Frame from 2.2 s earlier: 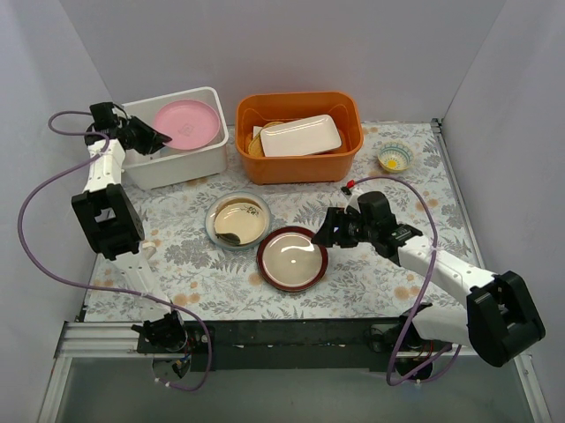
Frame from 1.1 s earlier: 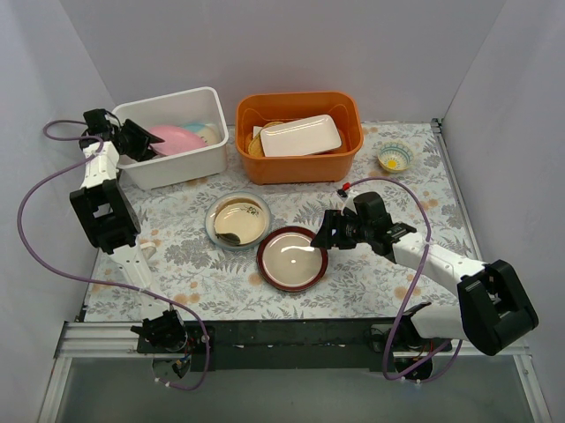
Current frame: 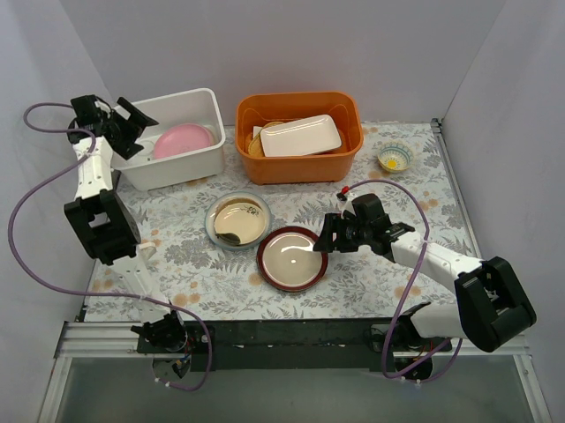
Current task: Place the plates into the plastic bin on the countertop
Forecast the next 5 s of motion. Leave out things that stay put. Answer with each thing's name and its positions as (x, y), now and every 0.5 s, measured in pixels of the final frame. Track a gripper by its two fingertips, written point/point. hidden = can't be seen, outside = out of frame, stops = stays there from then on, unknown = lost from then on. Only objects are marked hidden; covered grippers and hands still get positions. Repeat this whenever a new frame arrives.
red-rimmed plate: (292, 259) (292, 259) (292, 259) (294, 259) (297, 260) (301, 261) (307, 261) (310, 258) (308, 257) stops
robot's left gripper: (143, 147)/(158, 122) (163, 133)/(179, 110) (185, 163)/(202, 142) (209, 192)/(225, 174) (239, 229)/(259, 213) (246, 256)/(268, 242) (252, 270)/(272, 255) (260, 277)/(279, 263) (266, 282)/(283, 268) (276, 273)/(285, 266) (281, 269)/(285, 266)
robot's right gripper: (313, 248)/(329, 247) (318, 254)/(332, 254) (319, 261)/(327, 261) (318, 260)/(320, 260) (320, 260)/(321, 260) (329, 259)/(331, 259) (338, 253)/(339, 253) (340, 250)/(341, 251) (338, 249)/(339, 249) stops

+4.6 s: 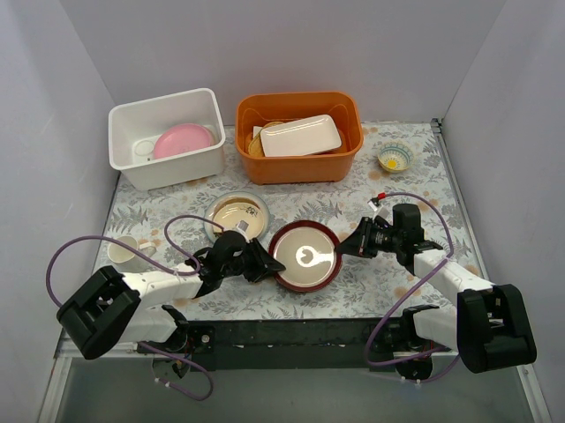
red-rimmed plate: (305, 256) (305, 258) (306, 258) (300, 257) (294, 238) (280, 197) (259, 155) (229, 126) (197, 118) (180, 121) (171, 129)
robot's left gripper: (280, 270)/(284, 267) (281, 270)/(284, 266) (280, 268)/(284, 266) (272, 265)/(276, 263) (270, 248)/(274, 245) (254, 206)/(258, 203) (234, 165)/(238, 162) (203, 140)/(205, 136) (176, 134)/(177, 129) (161, 133)/(162, 128) (154, 148)/(155, 143)
robot's right gripper: (335, 247)/(336, 248) (334, 247)/(337, 248) (331, 250)/(340, 254) (332, 250)/(342, 254) (335, 244)/(346, 247) (335, 246)/(346, 249) (334, 248)/(345, 251) (333, 250)/(346, 251) (334, 252)/(347, 255) stops

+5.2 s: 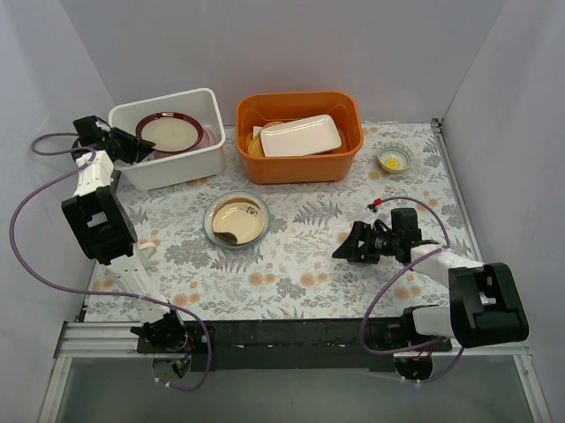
red-rimmed plate: (169, 133) (167, 137) (166, 144) (169, 146) (173, 146) stops
robot's left gripper: (152, 148)/(153, 143) (150, 151)/(151, 146) (149, 153)/(152, 146) (146, 157)/(153, 139) (140, 153)/(149, 126) (162, 147)/(175, 121) (188, 196)/(204, 173) (197, 233)/(214, 212) (204, 235)/(220, 215) (209, 233)/(225, 214) (217, 233)/(233, 216)

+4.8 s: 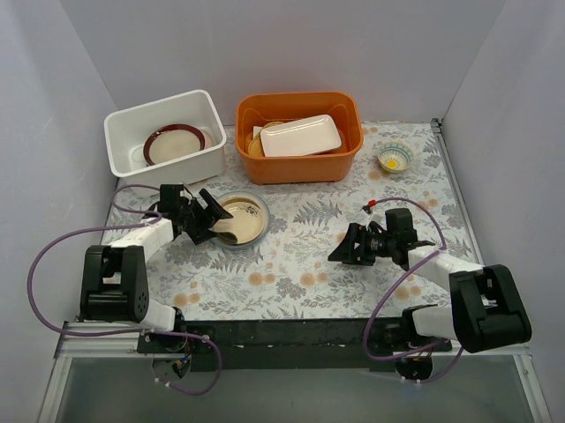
watermelon-pattern plate: (237, 221) (237, 221) (237, 221) (237, 221) (237, 221) (237, 221) (237, 221) (242, 224) (257, 227) (278, 228) (291, 225)
robot's left gripper: (215, 233)/(231, 216) (220, 233)/(232, 221) (225, 231)/(229, 227) (224, 230)/(228, 226) (218, 226)/(222, 222) (212, 227)/(216, 223) (208, 225)/(211, 221) (211, 239)/(214, 236) stops
robot's right gripper: (328, 257)/(342, 260) (313, 264)/(327, 266) (294, 247)/(308, 252) (278, 237)/(292, 243) (272, 235)/(284, 241) (265, 226)/(273, 230) (268, 225)/(268, 225) (274, 226)/(274, 226) (290, 226)/(290, 226) (312, 221)/(312, 221) (325, 220)/(325, 220)

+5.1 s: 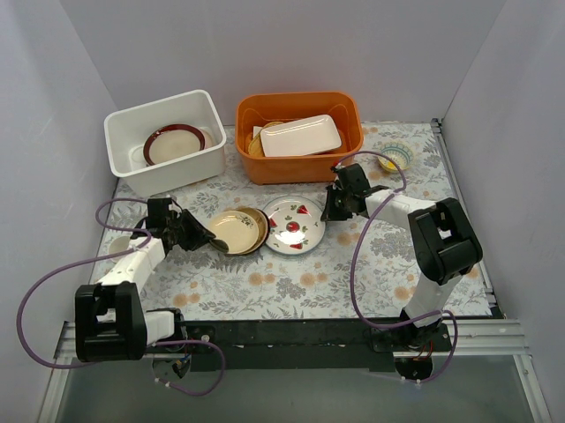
watermelon-pattern plate: (293, 225) (300, 225) (308, 225) (315, 227) (325, 234) (333, 240) (339, 241) (340, 240) (337, 240) (333, 243) (331, 245)
robot's left gripper: (211, 239)/(214, 235) (212, 246)/(225, 232) (218, 248)/(236, 230) (199, 218)/(222, 200) (253, 229)/(277, 215) (291, 260)/(316, 247) (307, 257)/(325, 246) (314, 252)/(316, 251) (312, 252)/(313, 251) (308, 259)/(310, 258) (306, 262)/(309, 261)
robot's right gripper: (325, 219)/(325, 219) (333, 220)/(333, 220) (340, 220)/(340, 220) (349, 223)/(349, 223) (355, 230)/(355, 230) (368, 237)/(368, 237) (370, 243)/(370, 243) (375, 240)/(375, 240) (369, 242)/(372, 242) (365, 243)/(365, 243) (362, 242)/(362, 242)

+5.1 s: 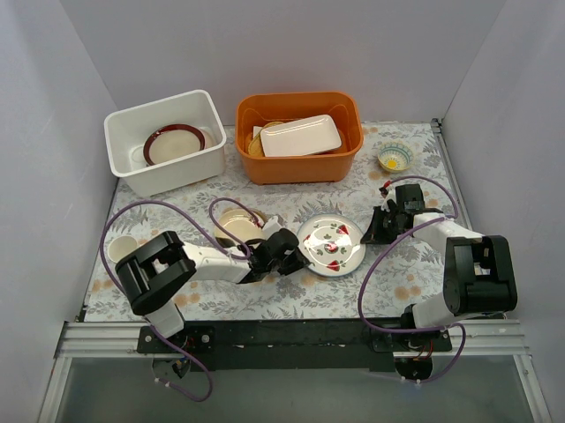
watermelon-pattern plate: (331, 245) (330, 243) (329, 241) (327, 241) (322, 241) (309, 228) (296, 201) (281, 164) (266, 150) (238, 138) (217, 131)
robot's left gripper: (306, 264)/(310, 262) (310, 266)/(315, 264) (310, 260)/(314, 258) (309, 254)/(313, 253) (299, 250)/(303, 248) (284, 239)/(288, 237) (271, 209)/(275, 207) (257, 168)/(260, 165) (242, 157)/(245, 154) (215, 147)/(217, 143) (182, 136)/(183, 132)
robot's right gripper: (362, 241)/(362, 241) (360, 237)/(360, 237) (359, 237)/(359, 237) (347, 236)/(360, 239) (353, 239)/(371, 242) (354, 237)/(372, 241) (354, 237)/(372, 241) (353, 238)/(371, 242) (350, 239)/(373, 243) stops

